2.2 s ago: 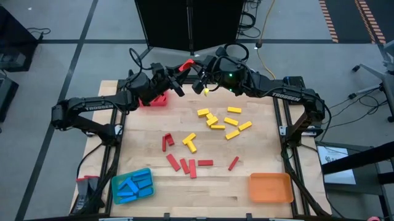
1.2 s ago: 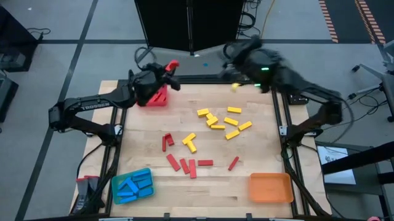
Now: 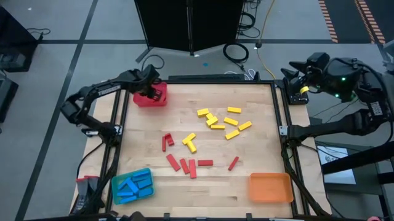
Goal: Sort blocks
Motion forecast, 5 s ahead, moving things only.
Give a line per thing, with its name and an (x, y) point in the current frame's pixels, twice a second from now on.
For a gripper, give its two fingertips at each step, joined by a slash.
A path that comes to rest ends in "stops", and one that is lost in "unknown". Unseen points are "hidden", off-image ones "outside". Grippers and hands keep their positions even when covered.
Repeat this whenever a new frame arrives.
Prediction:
red block: (233, 163) (233, 163) (233, 163) (233, 163) (233, 163) (233, 163) hidden hidden hidden (197, 100) (203, 77)
robot's left gripper: (146, 91)/(150, 93) (146, 93)/(153, 96) (151, 79)/(159, 86) (165, 95)/(169, 106) (167, 102)/(170, 114) (167, 102)/(170, 114) (167, 102)/(170, 114) (167, 102)/(170, 114) (167, 101)/(170, 113) (171, 93)/(176, 105) (177, 66)/(180, 81)
robot's right gripper: (279, 69)/(287, 64) (279, 72)/(286, 66) (279, 73)/(286, 67) (253, 113)/(255, 105) (234, 156)/(231, 148) (237, 163)/(231, 156) (240, 162)/(236, 155) (238, 160)/(234, 155) (235, 158)/(234, 156) (203, 125)/(203, 124) (202, 82)/(202, 80)

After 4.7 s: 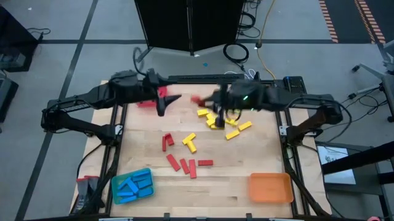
red block: (197, 100) (201, 77) (196, 79) (193, 82) (193, 82) (188, 76) (181, 69) (159, 80) (155, 92) (157, 97) (156, 96)
robot's left gripper: (176, 83)/(180, 96) (182, 65)/(185, 80) (193, 69)/(196, 84) (194, 72)/(196, 85) (195, 77)/(195, 81) (195, 77)/(195, 81) (185, 69)/(187, 71) (153, 74)/(155, 75) (148, 89)/(150, 89) (150, 96)/(152, 96) (152, 89)/(160, 91)
robot's right gripper: (199, 104)/(199, 102) (197, 81)/(198, 79) (196, 83)/(197, 81) (193, 85)/(194, 83) (193, 86)/(194, 84) (193, 89)/(193, 84) (204, 85)/(208, 71) (244, 83)/(249, 71) (254, 85)/(259, 74) (247, 89)/(251, 79) (240, 104)/(242, 93)

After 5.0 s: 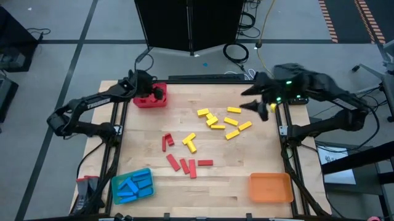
red block: (205, 163) (205, 163) (205, 163) (205, 163) (205, 163) hidden hidden hidden (174, 77) (173, 80) (171, 85)
robot's left gripper: (152, 88)/(161, 90) (157, 77)/(162, 81) (149, 76)/(154, 81) (149, 78)/(154, 83) (149, 78)/(154, 83) (149, 79)/(154, 84) (149, 79)/(154, 84) (151, 74)/(155, 80) (156, 69)/(154, 79) (167, 76)/(166, 90) (170, 76)/(169, 88)
robot's right gripper: (239, 107)/(240, 96) (217, 151)/(215, 141) (205, 162)/(203, 152) (203, 163)/(202, 153) (206, 166)/(206, 156) (213, 164)/(212, 159) (211, 161)/(211, 160) (182, 113)/(182, 111) (176, 82)/(177, 81) (174, 84)/(174, 82) (172, 89)/(172, 87)

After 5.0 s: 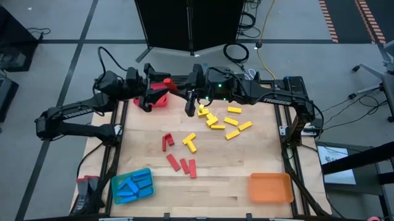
red block: (171, 85) (171, 85) (169, 82) (168, 79) (153, 75) (150, 82) (151, 94) hidden (148, 96) stops
robot's left gripper: (170, 76)/(169, 88) (170, 77)/(170, 86) (173, 82)/(172, 85) (172, 79)/(171, 82) (154, 73)/(156, 74) (151, 82)/(153, 83) (149, 94)/(152, 94) (151, 95)/(156, 98) (154, 81)/(160, 84) (137, 73)/(142, 77) (138, 73)/(142, 77)
robot's right gripper: (172, 89)/(172, 87) (172, 89)/(172, 88) (171, 91)/(172, 89) (171, 96)/(173, 87) (197, 90)/(201, 77) (213, 92)/(216, 79) (217, 105)/(220, 92) (212, 113)/(214, 99) (196, 137)/(198, 124) (194, 163)/(201, 154) (188, 161)/(196, 153)

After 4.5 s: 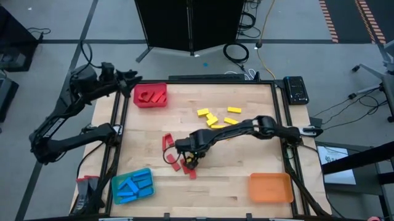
robot's left gripper: (137, 73)/(142, 77) (138, 73)/(142, 77) (138, 74)/(143, 78) (138, 77)/(143, 82) stops
robot's right gripper: (194, 163)/(201, 154) (188, 161)/(196, 153) (181, 165)/(183, 152) (187, 177)/(184, 165) (189, 180)/(185, 168) (187, 180)/(182, 169) (190, 178)/(186, 166) (204, 169)/(201, 157) (197, 166)/(189, 156) (203, 166)/(197, 158) (198, 161)/(196, 157)

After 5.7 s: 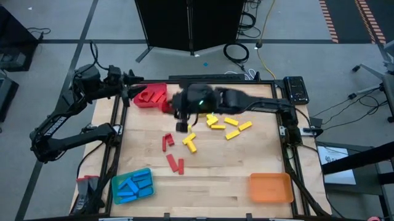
red block: (166, 107) (163, 87) (163, 87) (163, 87) (163, 88) (163, 88) (164, 87) (165, 86) (163, 85) (159, 84) (155, 84)
robot's left gripper: (143, 79)/(146, 86) (157, 81)/(155, 92) (169, 86)/(167, 98) (170, 85)/(167, 97) (174, 86)/(171, 98) (173, 87)/(170, 99) (172, 90)/(171, 97) (173, 89)/(171, 96) (168, 89)/(167, 95) (154, 88)/(154, 94) (154, 84)/(154, 90)
robot's right gripper: (164, 108)/(165, 103) (163, 88)/(164, 82) (163, 87)/(164, 81) (163, 88)/(164, 82) (162, 90)/(163, 84) (162, 90)/(163, 84) (163, 90)/(164, 84) (164, 93)/(167, 80) (198, 97)/(200, 78) (237, 115)/(236, 96) (274, 108)/(274, 90)

